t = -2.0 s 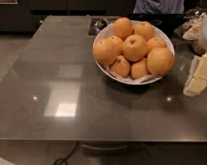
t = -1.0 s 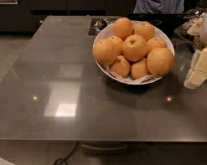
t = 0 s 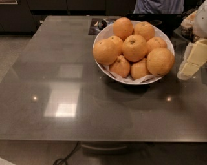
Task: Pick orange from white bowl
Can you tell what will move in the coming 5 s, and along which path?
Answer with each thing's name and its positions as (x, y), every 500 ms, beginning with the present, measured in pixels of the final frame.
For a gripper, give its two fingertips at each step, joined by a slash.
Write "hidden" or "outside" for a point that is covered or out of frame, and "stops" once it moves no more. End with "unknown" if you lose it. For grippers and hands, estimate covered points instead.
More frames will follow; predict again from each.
robot gripper: (182, 77)/(183, 24) (175, 69)/(177, 21) (170, 63)/(171, 26) (165, 62)/(165, 29) (158, 64)/(156, 33) (154, 67)/(150, 32) (155, 71)/(147, 28) (155, 72)/(146, 29) (154, 74)/(145, 34) (153, 76)/(144, 38) (152, 77)/(144, 42)

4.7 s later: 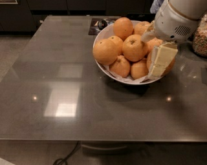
robot gripper: (152, 77)/(144, 39) (151, 76)/(144, 43) (153, 74)/(146, 40) (155, 71)/(148, 34) (158, 68)/(151, 28) (158, 60)/(151, 23) (156, 56)/(149, 23) (150, 53)/(144, 23) (142, 51)/(136, 23) (137, 57)/(130, 31) (133, 65)/(127, 39)

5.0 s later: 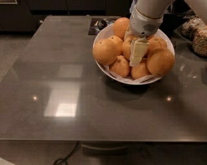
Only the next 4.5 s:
orange: (135, 48) (135, 48) (135, 48) (135, 48) (137, 44) (136, 40) (136, 35) (136, 30) (133, 28) (131, 27)
robot gripper: (133, 65)/(127, 39) (133, 63)/(127, 40) (132, 62)/(128, 40) (132, 61)/(128, 39) (133, 56)/(128, 34) (133, 53)/(127, 30) (133, 50)/(126, 24) (132, 47)/(124, 19) (129, 46)/(120, 17) (127, 45)/(116, 16)

